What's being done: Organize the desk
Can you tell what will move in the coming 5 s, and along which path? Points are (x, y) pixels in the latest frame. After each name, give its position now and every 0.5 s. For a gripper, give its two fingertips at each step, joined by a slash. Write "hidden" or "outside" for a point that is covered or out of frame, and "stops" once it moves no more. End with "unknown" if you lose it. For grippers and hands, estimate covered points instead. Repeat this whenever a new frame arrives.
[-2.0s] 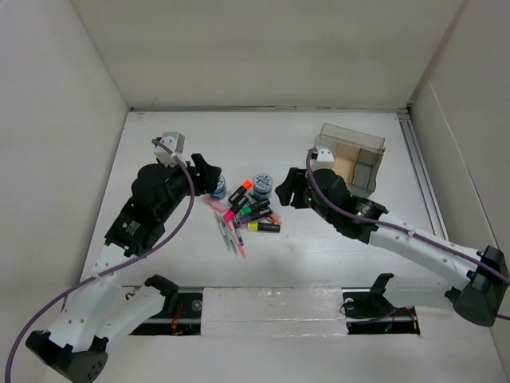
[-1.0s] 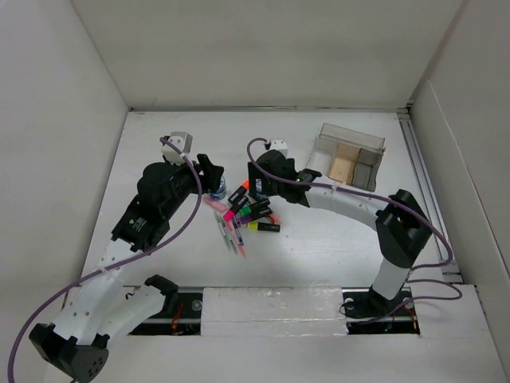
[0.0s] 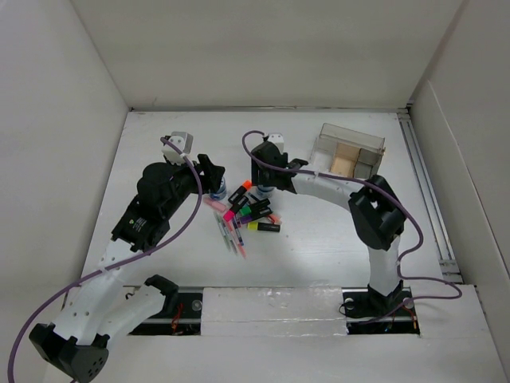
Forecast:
blue jar with patterned lid: (265, 184) (345, 153) (370, 160) (366, 166) (367, 165) (367, 166) (367, 166) (367, 166) (367, 166) (367, 166) hidden
blue jar with patterned lid: (216, 186) (216, 186) (216, 186) (216, 186) (216, 186) (215, 186) (214, 186) (213, 184) (213, 184) (226, 174) (319, 160)
robot's left gripper: (204, 165)/(223, 167) (206, 165)/(224, 168) (208, 165)/(227, 168) (208, 165)/(227, 168) (196, 162)/(213, 162) (158, 164)/(176, 156) (159, 164)/(177, 156) (161, 164)/(179, 157) (164, 164)/(182, 157) (165, 163)/(183, 157) (194, 163)/(199, 161)
robot's right gripper: (258, 177)/(275, 177) (353, 127)/(367, 139) (377, 147)/(389, 161) (368, 150)/(383, 167) (301, 146)/(301, 146) (210, 193)/(231, 185) (207, 188)/(229, 180) (203, 179)/(220, 174) (202, 183)/(221, 178) (213, 180)/(231, 178) (324, 136)/(334, 148)

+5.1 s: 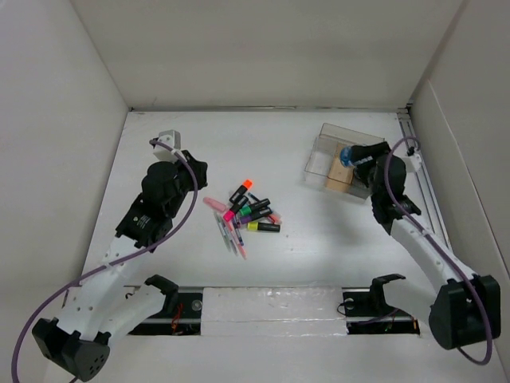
blue jar with patterned lid: (351, 156) (365, 176) (364, 177) stops
yellow-capped highlighter: (264, 227) (264, 227) (264, 227) (264, 227) (264, 227) (264, 227) (264, 227) (264, 228) (263, 233) (262, 239) (261, 243)
robot's left gripper: (201, 163)/(205, 163) (214, 166)/(216, 166) (217, 168)/(219, 168) (209, 166)/(218, 166) (199, 164)/(209, 163) (194, 163)/(204, 162) (194, 163)/(204, 162) (195, 163)/(205, 162) stops
robot's right gripper: (352, 146)/(361, 161) (368, 164)/(376, 181) (369, 166)/(377, 183) (354, 163)/(367, 182) (270, 181)/(272, 182) (241, 215)/(244, 215) (257, 225)/(270, 224) (251, 226)/(270, 222) (249, 230)/(267, 226) (251, 242)/(271, 238) (253, 240)/(267, 238)

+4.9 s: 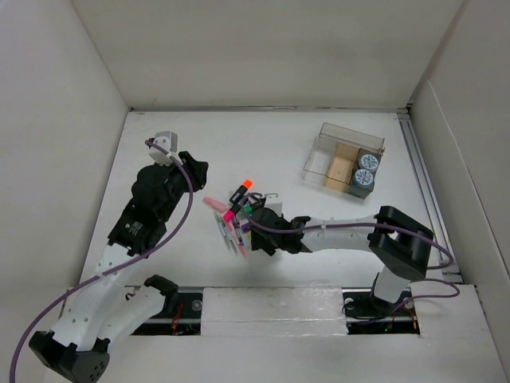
yellow-capped highlighter: (261, 243) (261, 243) (262, 245) (271, 233) (293, 197) (315, 161) (324, 150) (317, 159) stops
robot's left gripper: (197, 163)/(206, 162) (203, 160)/(210, 160) (202, 160)/(209, 159) (197, 162)/(205, 162) (199, 163)/(207, 162) (208, 165)/(216, 165) (214, 167)/(222, 166) stops
robot's right gripper: (253, 242)/(268, 240) (253, 237)/(264, 237) (259, 237)/(266, 237) (263, 243)/(270, 243) (258, 232)/(266, 232) (315, 149)/(321, 153) (322, 144)/(327, 148) (315, 148)/(315, 148) (255, 207)/(270, 209) (255, 221)/(269, 224) (255, 213)/(266, 217)

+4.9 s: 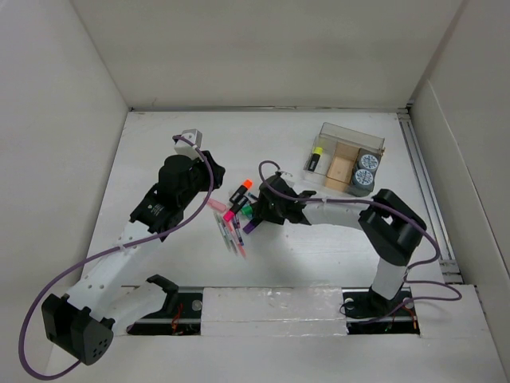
purple-capped highlighter: (257, 221) (265, 218) (265, 220) (284, 201) (304, 182) (320, 166) (320, 166) (320, 166) (320, 166) (320, 166) hidden
green-capped highlighter: (256, 207) (261, 201) (261, 201) (261, 201) (261, 201) (261, 201) (261, 201) (261, 201) (262, 201) (268, 196) (281, 174)
robot's right gripper: (253, 215)/(266, 218) (262, 212)/(270, 214) (263, 215)/(267, 215) (281, 179)/(285, 181) (331, 143)/(335, 146) (323, 142)/(330, 148) (258, 189)/(273, 192) (261, 191)/(276, 195) (262, 191)/(272, 194) (266, 191)/(268, 192) (278, 164)/(280, 165)

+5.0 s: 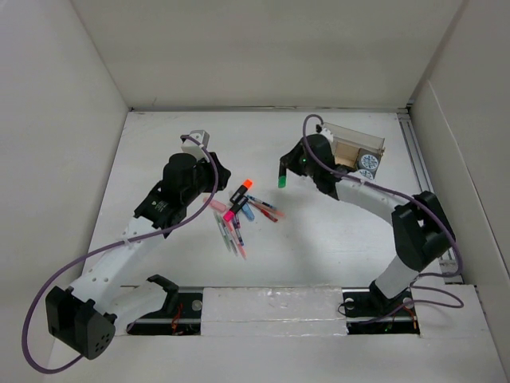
green-capped highlighter: (282, 172) (328, 157) (314, 165) stops
pink-capped highlighter: (236, 208) (236, 208) (236, 208) (236, 208) (236, 208) (239, 206) (245, 203) (262, 190) (296, 176) (327, 164) (327, 164)
robot's right gripper: (282, 160)/(284, 161) (332, 146)/(334, 147) (323, 144)/(327, 147) (246, 183)/(256, 184) (239, 199)/(251, 201) (239, 198)/(247, 200) (244, 198)/(247, 198) (278, 155)/(280, 156) (330, 143)/(331, 145) (311, 144)/(312, 145) (243, 181)/(258, 184)

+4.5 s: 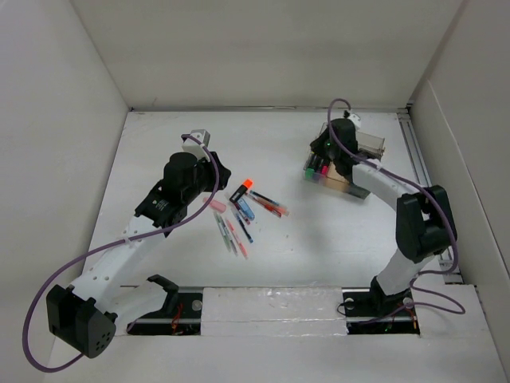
orange-capped highlighter: (241, 191) (241, 191) (241, 191) (241, 193) (244, 197) (267, 169) (315, 157) (323, 160) hidden (322, 160) (322, 160)
robot's left gripper: (222, 171)/(229, 171) (222, 171)/(229, 171) (222, 171)/(230, 171) (209, 167)/(216, 166) (203, 164)/(210, 163) (208, 166)/(215, 165) (211, 167)/(217, 166) (211, 167)/(218, 167) (212, 168)/(219, 167) (208, 164)/(210, 164) (189, 159)/(192, 158)
robot's right gripper: (311, 144)/(312, 145) (243, 181)/(258, 184) (239, 182)/(251, 184) (236, 187)/(248, 188) (240, 189)/(246, 189) (260, 161)/(265, 164) (323, 146)/(327, 150) (323, 144)/(329, 150) (276, 160)/(276, 160) (230, 194)/(240, 194) (210, 198)/(222, 195)

